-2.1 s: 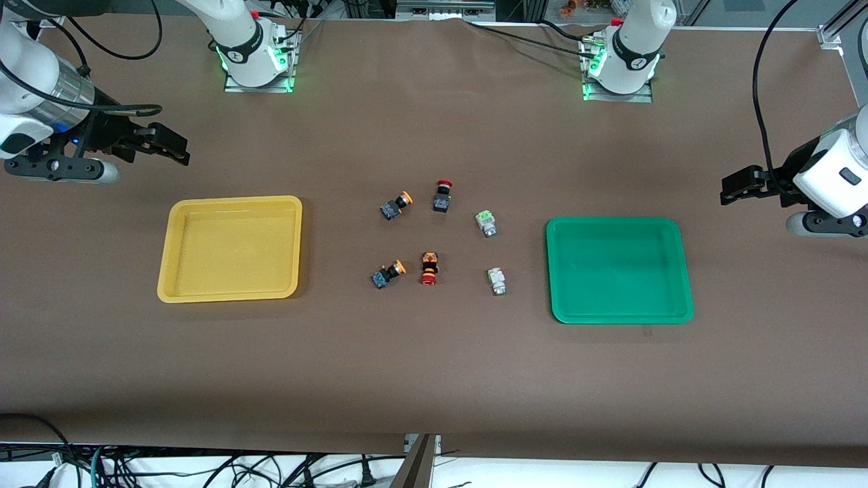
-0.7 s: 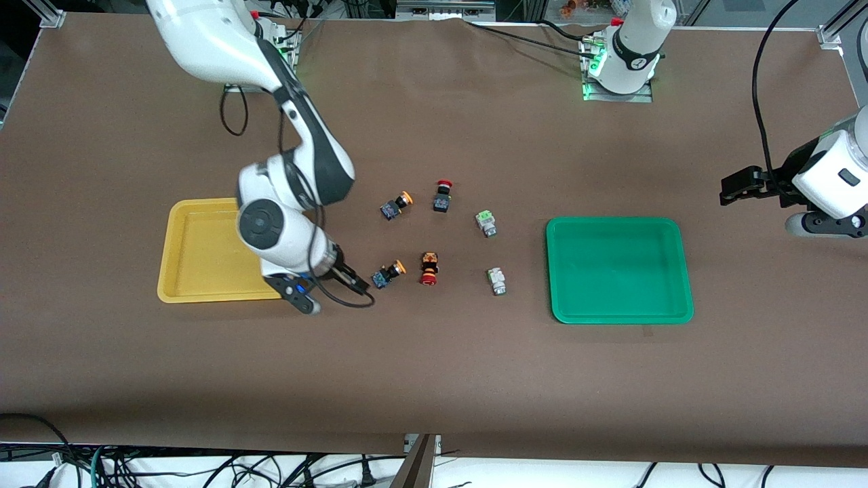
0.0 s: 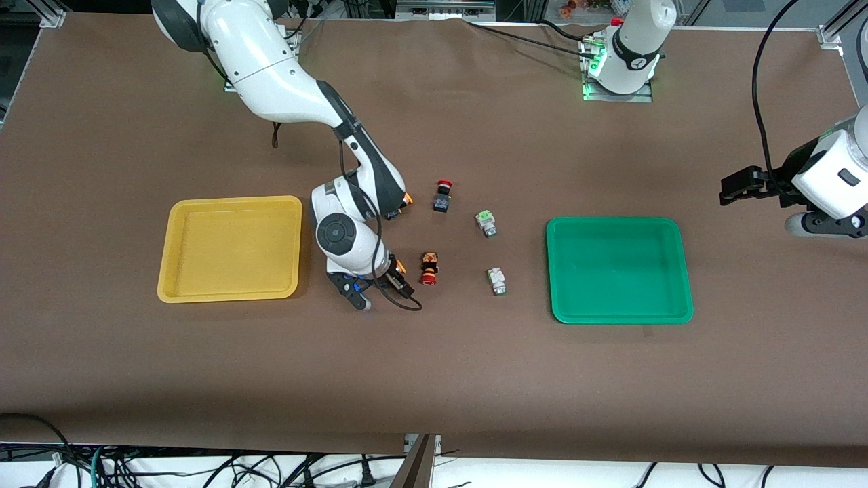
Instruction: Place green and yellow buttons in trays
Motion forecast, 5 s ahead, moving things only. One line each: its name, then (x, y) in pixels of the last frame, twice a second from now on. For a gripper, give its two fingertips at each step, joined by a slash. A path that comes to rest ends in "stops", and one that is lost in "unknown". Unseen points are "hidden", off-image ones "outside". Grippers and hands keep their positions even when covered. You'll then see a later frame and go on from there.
yellow-capped button: (388, 274) (370, 270) (282, 258) (238, 251) (237, 251) (237, 251) (237, 251) (237, 251) (237, 251) hidden (237, 251)
yellow-capped button: (396, 205) (396, 205) (396, 205) (396, 205) (396, 205) (396, 205) (396, 205) (382, 207) (324, 216) (258, 234) (256, 236)
robot's left gripper: (723, 200)/(778, 201) (721, 200)/(777, 202) (716, 202)/(770, 204) (706, 209)/(757, 210) (620, 244)/(662, 241) (542, 251)/(576, 241) (508, 248)/(538, 233) (489, 242)/(517, 225) (476, 233)/(506, 220) (480, 228)/(492, 222) (509, 247)/(524, 245)
robot's right gripper: (384, 266)/(406, 289) (370, 267)/(380, 276) (271, 254)/(283, 258) (234, 241)/(248, 243) (262, 231)/(295, 244) (360, 208)/(386, 230) (382, 196)/(405, 218) (390, 203)/(401, 213) (310, 220)/(325, 227) (257, 236)/(276, 242) (255, 237)/(290, 248)

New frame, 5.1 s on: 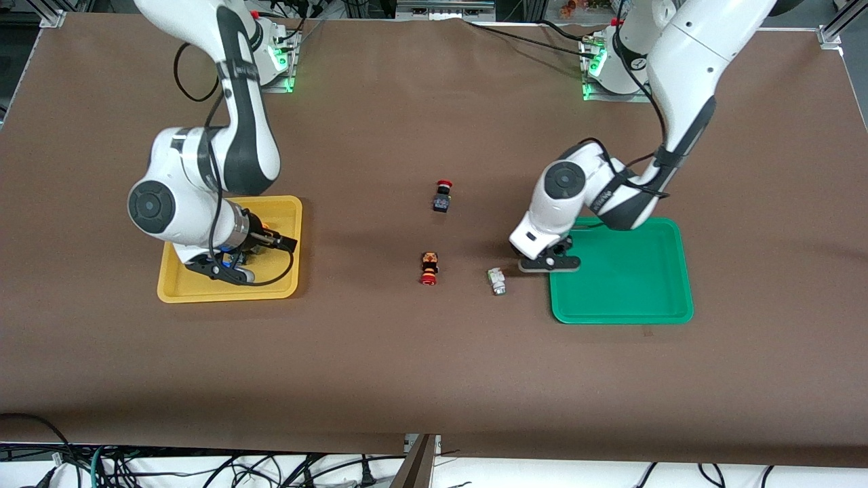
green and white button: (496, 281) (496, 281) (496, 281) (496, 281) (496, 281) (496, 281) hidden hidden hidden hidden (654, 279)
green tray: (618, 270) (640, 275) (652, 278) stops
robot's left gripper: (527, 257)/(543, 257) (559, 268)/(575, 268) (607, 273)/(623, 275) (612, 279)/(629, 282) (551, 283)/(586, 277) (503, 288)/(534, 274) (484, 288)/(515, 275) (488, 281)/(499, 276) (537, 280)/(551, 278) (633, 280)/(647, 283) (646, 278)/(668, 283)
robot's right gripper: (254, 233)/(290, 244) (225, 199)/(269, 208) (151, 148)/(200, 154) (104, 138)/(156, 140) (106, 144)/(158, 145) stops

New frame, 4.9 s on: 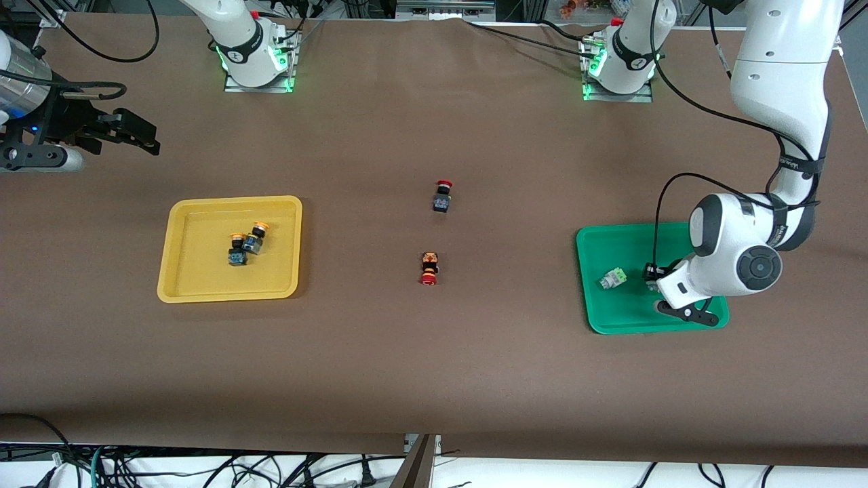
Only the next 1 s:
robot's left gripper: (647, 277)/(665, 282) (653, 267)/(694, 271) (713, 246)/(766, 249)

